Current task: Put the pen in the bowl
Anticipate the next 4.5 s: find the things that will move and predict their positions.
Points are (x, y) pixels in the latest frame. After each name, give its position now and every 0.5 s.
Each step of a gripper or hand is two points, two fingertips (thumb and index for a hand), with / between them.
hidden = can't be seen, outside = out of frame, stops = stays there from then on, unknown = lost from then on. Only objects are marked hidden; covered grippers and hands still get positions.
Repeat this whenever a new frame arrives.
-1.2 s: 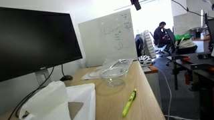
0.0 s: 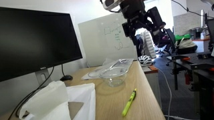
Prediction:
yellow highlighter pen: (130, 102) (130, 102) (130, 102) (130, 102) (129, 102) (129, 102) (120, 87) (113, 69) (115, 71) (117, 74)
black robot gripper: (136, 45)/(157, 45) (133, 60)/(153, 61) (130, 75)/(150, 77) (128, 87)/(146, 89) (128, 93)/(140, 94) (128, 98)/(133, 99) (119, 85)/(123, 86) (112, 68)/(115, 69) (112, 66)/(115, 67) (113, 66)/(117, 68)
human hand: outside outside outside outside outside outside (208, 2)/(204, 5) (202, 7)/(197, 10) (201, 8)/(196, 10) (201, 7)/(196, 10)

